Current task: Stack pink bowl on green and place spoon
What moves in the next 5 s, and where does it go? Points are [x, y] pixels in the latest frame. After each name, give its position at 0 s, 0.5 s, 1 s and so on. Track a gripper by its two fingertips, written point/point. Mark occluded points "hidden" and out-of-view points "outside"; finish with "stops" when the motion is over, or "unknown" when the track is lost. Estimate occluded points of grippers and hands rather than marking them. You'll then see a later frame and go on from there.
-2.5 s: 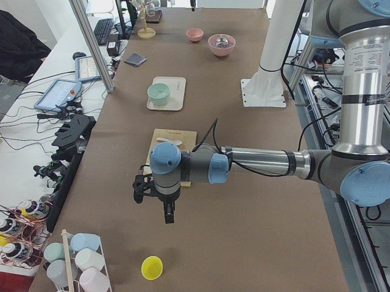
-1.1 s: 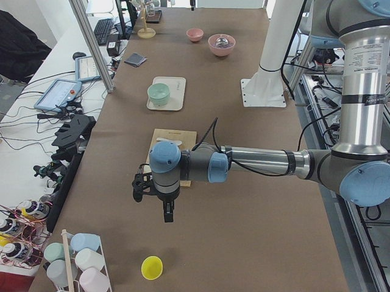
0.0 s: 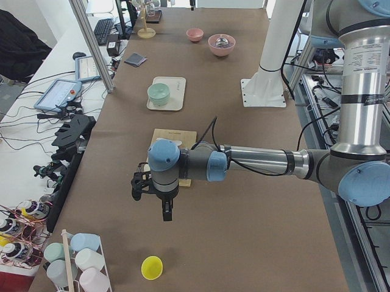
small pink bowl: [195, 35] [195, 35] [195, 35] [195, 35] [195, 35] [195, 35] [195, 35] [193, 34] [189, 32] [185, 30] [180, 28]
left gripper: [168, 221]/[168, 217] [167, 219]/[167, 215] [166, 218]/[166, 214] [165, 217]/[165, 212] [159, 195]/[159, 190] [153, 172]/[154, 169] [151, 159]/[152, 155] [152, 153]/[153, 149] [154, 147]/[156, 143] [156, 141]/[158, 137] [157, 140]/[158, 137]
right gripper: [192, 10]/[193, 10] [192, 10]/[193, 10] [191, 10]/[192, 10] [191, 10]/[192, 10] [190, 17]/[191, 17] [189, 24]/[190, 24] [191, 29]/[192, 29] [192, 31]/[193, 30] [188, 29]/[190, 29] [185, 28]/[186, 28] [180, 26]/[182, 26]

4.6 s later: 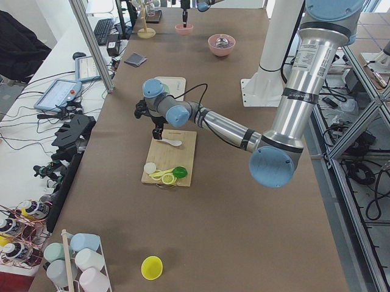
small pink bowl: [184, 29] [178, 28] [173, 26] [167, 25] [167, 25] [167, 25] [167, 25] [168, 24] [166, 33] [165, 43] [164, 53]
white spoon: [170, 142] [170, 142] [170, 142] [170, 142] [170, 142] [170, 142] [170, 142] [171, 141] [169, 138] [167, 135] [165, 132]
right gripper: [184, 27]/[185, 27] [179, 26]/[180, 26] [174, 24]/[175, 24] [169, 23]/[171, 23] [169, 23]/[171, 23] [169, 23]/[171, 23] [169, 23]/[171, 23] [169, 22]/[171, 22] [168, 31]/[170, 31] [167, 41]/[169, 41] [166, 51]/[168, 51]

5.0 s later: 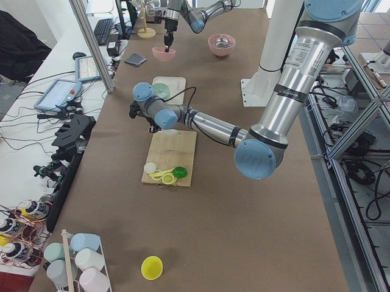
small pink bowl: [164, 54] [160, 59] [155, 65] [154, 67] [154, 67] [154, 68] [154, 68] stops
white spoon: [165, 131] [165, 136] [164, 141] [164, 144] [164, 144] [164, 144] [164, 144] [164, 144] [164, 144] [164, 144] [162, 140]
left gripper: [153, 133]/[154, 130] [153, 132]/[154, 130] [153, 132]/[154, 130] [153, 132]/[154, 129] [153, 132]/[154, 129] [156, 134]/[157, 131] [161, 138]/[162, 135] [166, 143]/[167, 139] [168, 145]/[168, 141] [168, 146]/[168, 143] [166, 143]/[166, 139]
right gripper: [166, 52]/[168, 52] [162, 57]/[164, 57] [158, 63]/[160, 63] [156, 65]/[158, 65] [156, 65]/[158, 65] [156, 65]/[158, 65] [157, 65]/[158, 65] stops

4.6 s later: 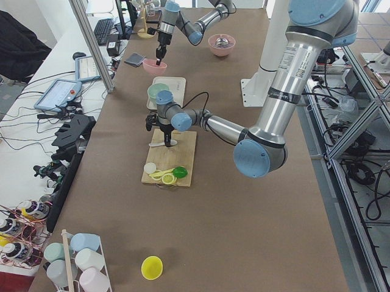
small pink bowl: [155, 68] [156, 71] [157, 75] [158, 79] [158, 84] [158, 88] stops
white spoon: [164, 144] [161, 138] [158, 133] [155, 128] [154, 123] [151, 109] [148, 88] [151, 89] stops
left gripper: [168, 147]/[168, 143] [165, 141]/[166, 138] [162, 135]/[163, 132] [160, 130]/[161, 127] [159, 125]/[159, 122] [155, 111]/[156, 108] [151, 89]/[152, 86] [155, 88]/[155, 84] [157, 89]/[157, 85] [144, 114]/[146, 111] [134, 142]/[137, 139]
right gripper: [157, 65]/[159, 65] [158, 69]/[160, 69] [159, 73]/[161, 73] [160, 76]/[162, 76] [158, 77]/[160, 77] [158, 73]/[160, 73] [159, 61]/[161, 61] [160, 55]/[162, 55] [160, 50]/[162, 50] [162, 48]/[163, 48] [165, 45]/[167, 45]

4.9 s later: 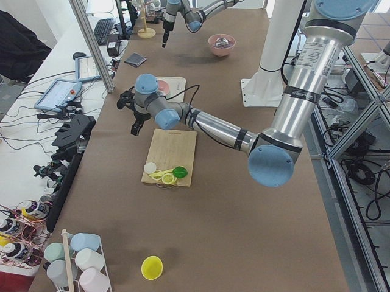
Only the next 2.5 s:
left gripper: [133, 135]/[136, 132] [135, 171]/[138, 168] [140, 199]/[143, 195] [148, 209]/[150, 205] [155, 211]/[157, 207] [161, 213]/[163, 209]
right gripper: [163, 47]/[165, 47] [175, 33]/[177, 33] [185, 21]/[186, 21] [187, 16]/[189, 16] [189, 13]/[190, 13] [190, 9]/[191, 9]

